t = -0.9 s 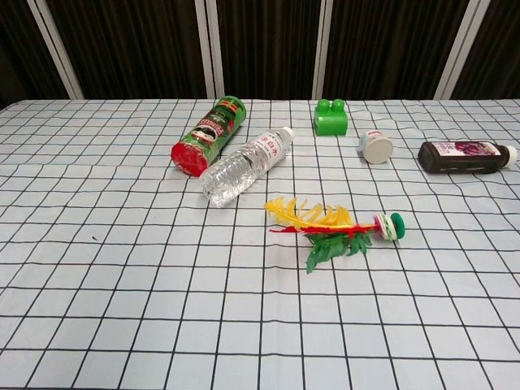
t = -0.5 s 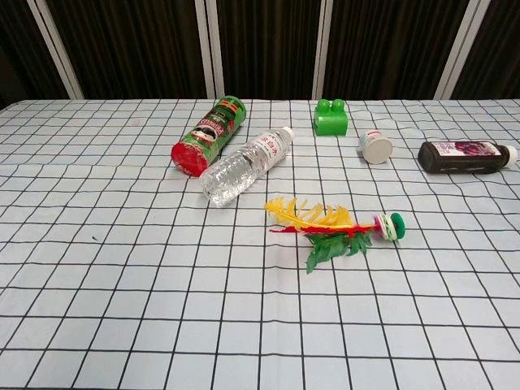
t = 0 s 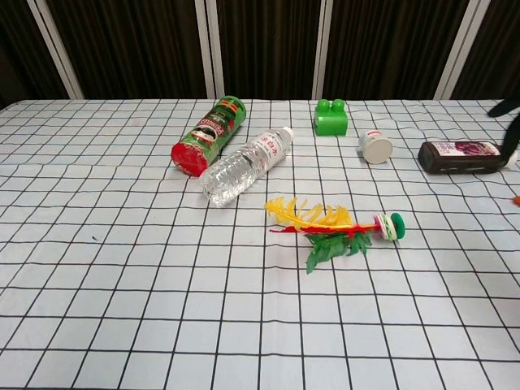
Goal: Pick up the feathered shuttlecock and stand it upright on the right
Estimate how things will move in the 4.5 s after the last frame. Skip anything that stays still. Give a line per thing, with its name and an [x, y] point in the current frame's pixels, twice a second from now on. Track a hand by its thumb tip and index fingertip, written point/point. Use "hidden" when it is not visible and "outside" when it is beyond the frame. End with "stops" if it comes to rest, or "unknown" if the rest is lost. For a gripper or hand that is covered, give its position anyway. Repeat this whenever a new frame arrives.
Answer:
colorful feathered shuttlecock: [340, 230] [340, 230] [340, 230] [340, 228] [335, 223] [345, 197] [398, 174] [469, 169] [472, 176] [471, 175]
five-fingered robot hand: [513, 200]/[501, 163] [339, 236]/[339, 209] [288, 250]/[289, 224] [279, 228]/[281, 211] [282, 222]/[279, 214] [327, 166]/[325, 157] [408, 121]/[405, 111] [495, 111]/[486, 99] [502, 120]/[485, 106] outside

